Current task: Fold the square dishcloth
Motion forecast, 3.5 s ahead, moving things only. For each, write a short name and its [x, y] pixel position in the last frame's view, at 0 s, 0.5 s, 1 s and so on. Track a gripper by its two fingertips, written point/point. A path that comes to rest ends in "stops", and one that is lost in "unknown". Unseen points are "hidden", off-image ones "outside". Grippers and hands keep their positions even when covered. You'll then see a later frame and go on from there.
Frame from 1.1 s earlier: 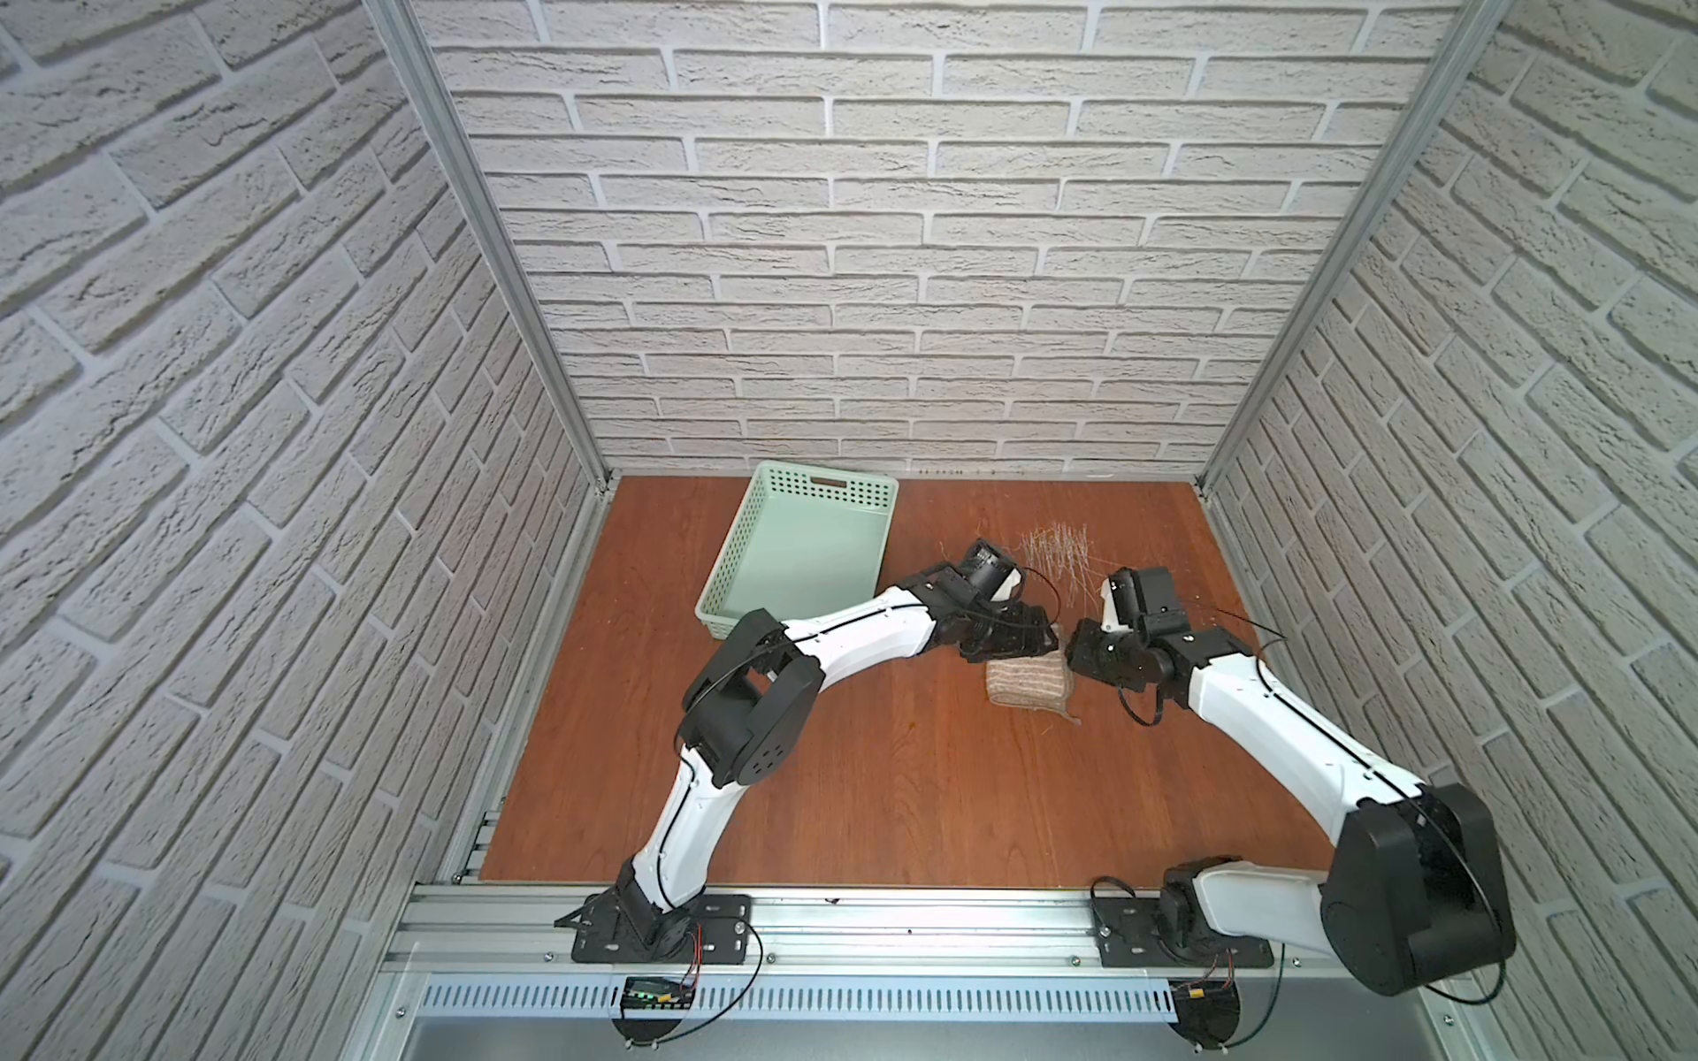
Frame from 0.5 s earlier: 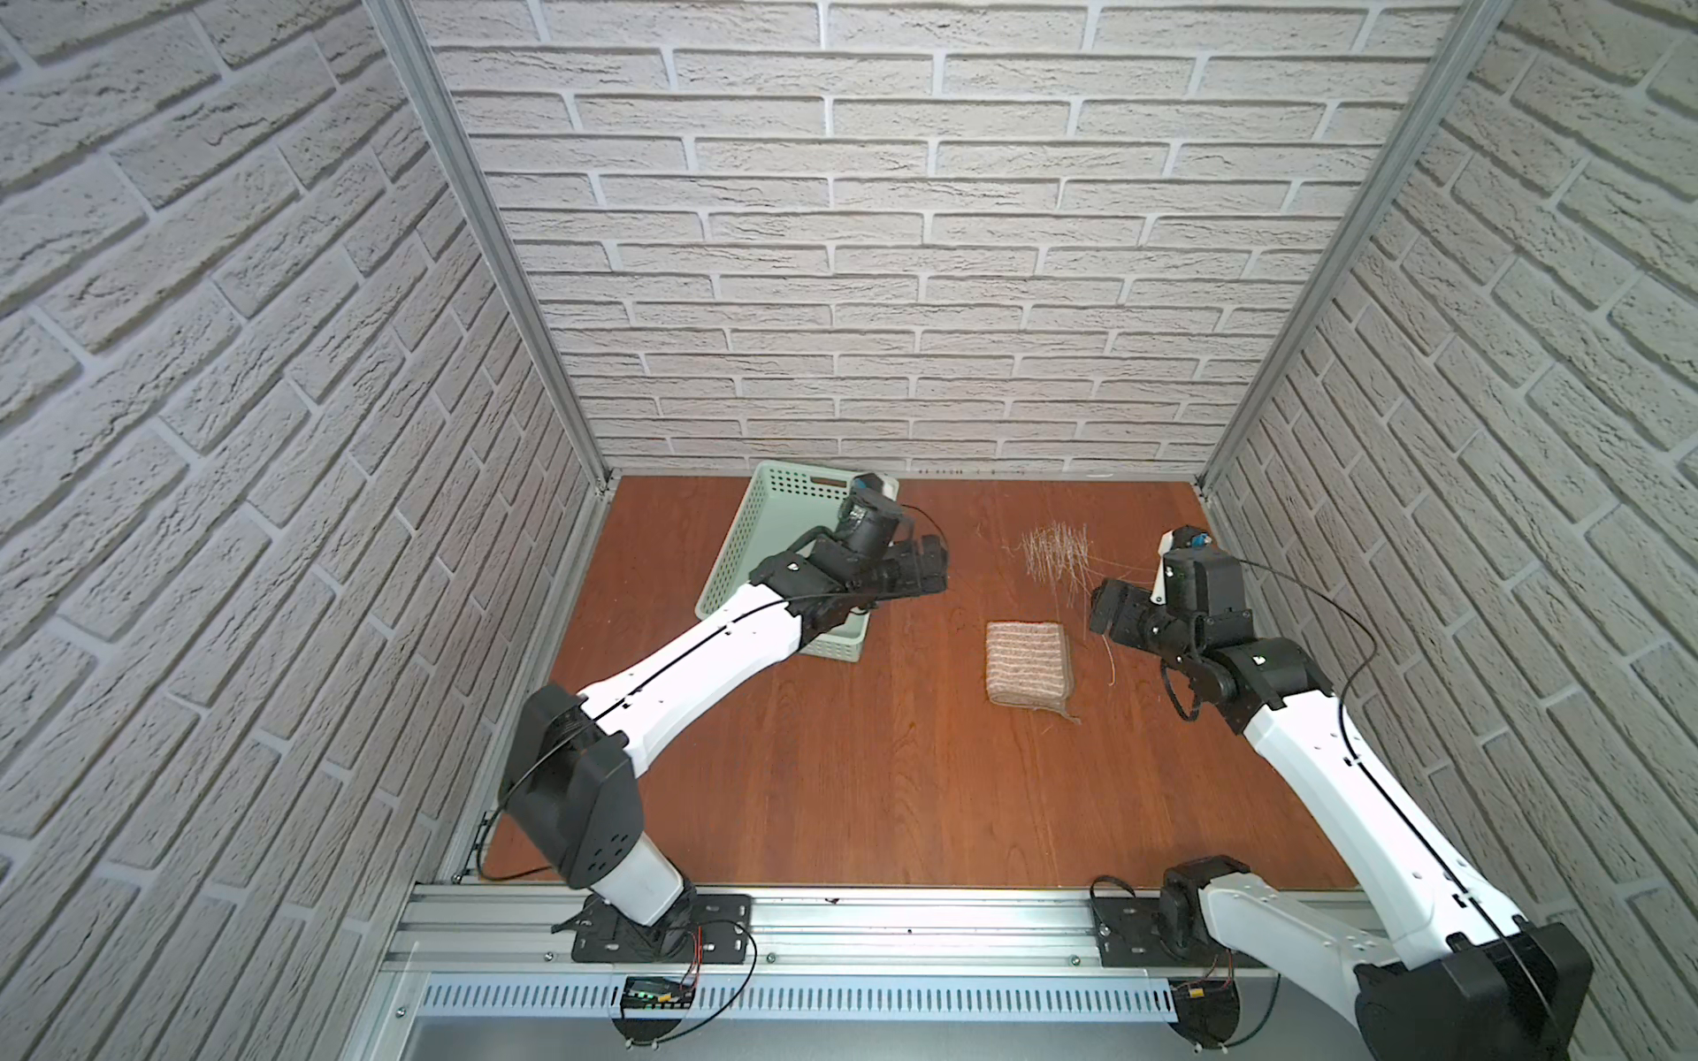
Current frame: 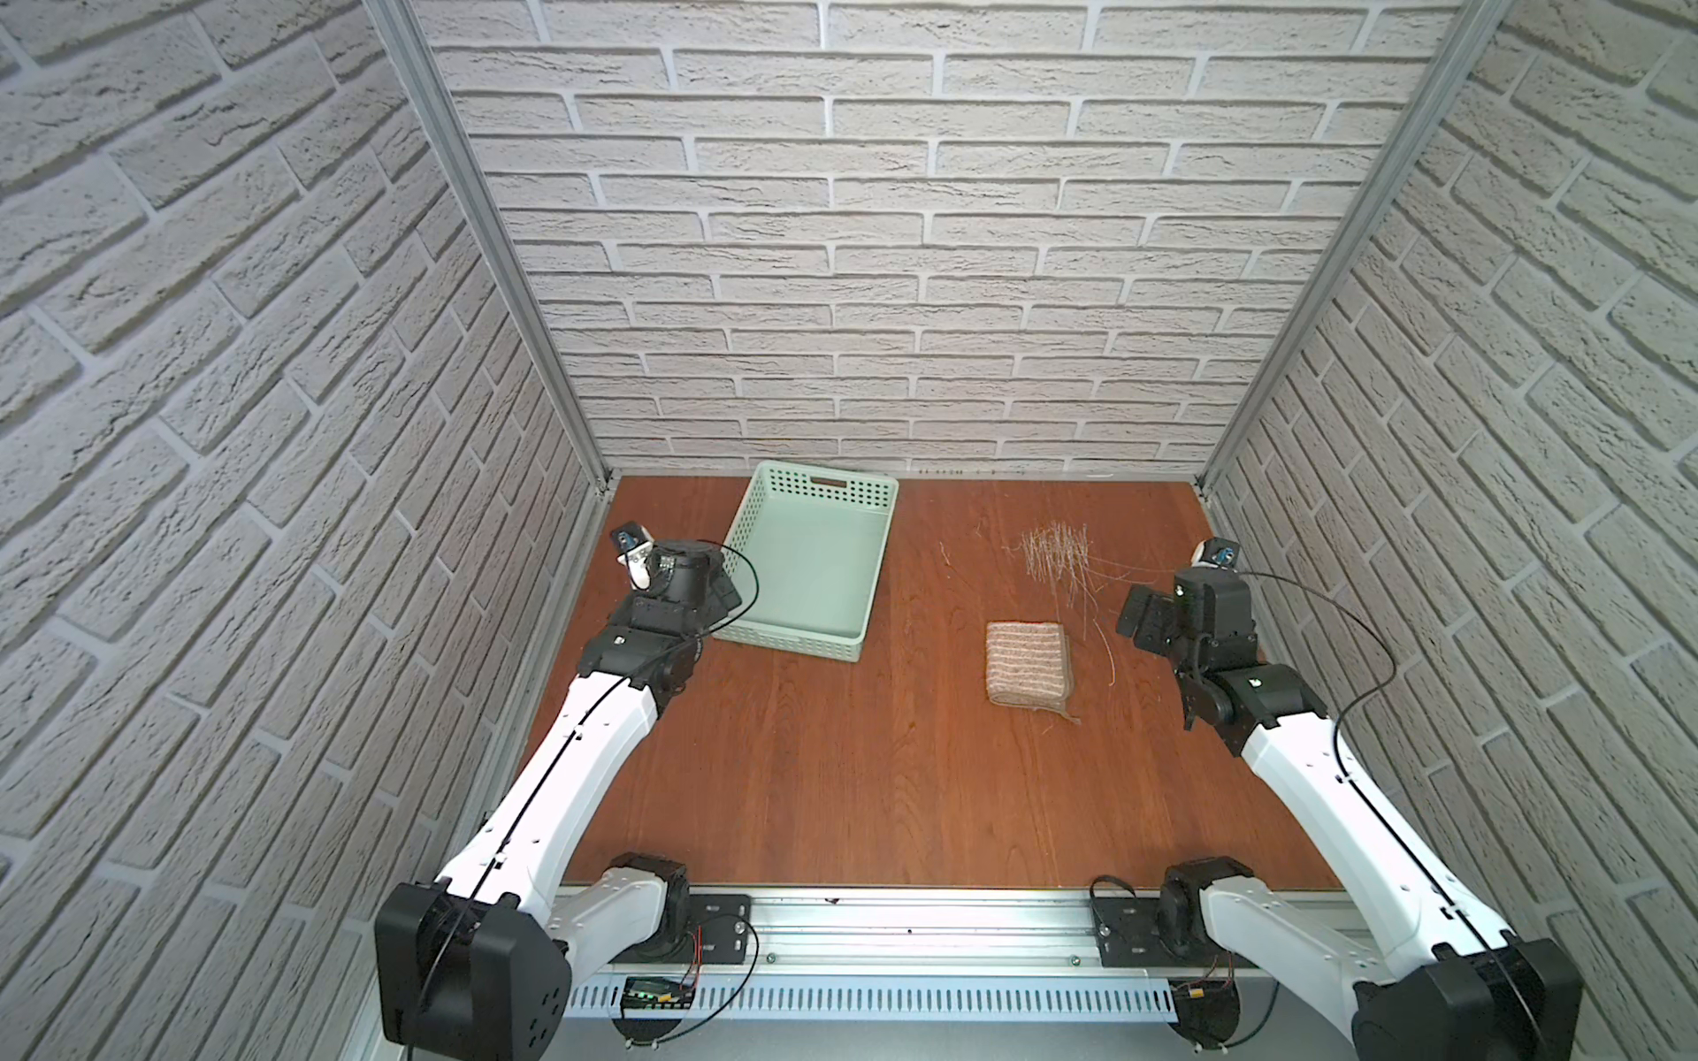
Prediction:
robot's left gripper: [646, 611]/[709, 576] [585, 637]/[648, 600] [603, 615]/[667, 590] [613, 612]/[676, 591] [630, 615]/[691, 598] [649, 606]/[709, 595] stops
robot's right gripper: [1137, 595]/[1210, 618] [1138, 597]/[1208, 618] [1121, 603]/[1186, 619] [1104, 607]/[1165, 618] [1090, 607]/[1149, 612] stops

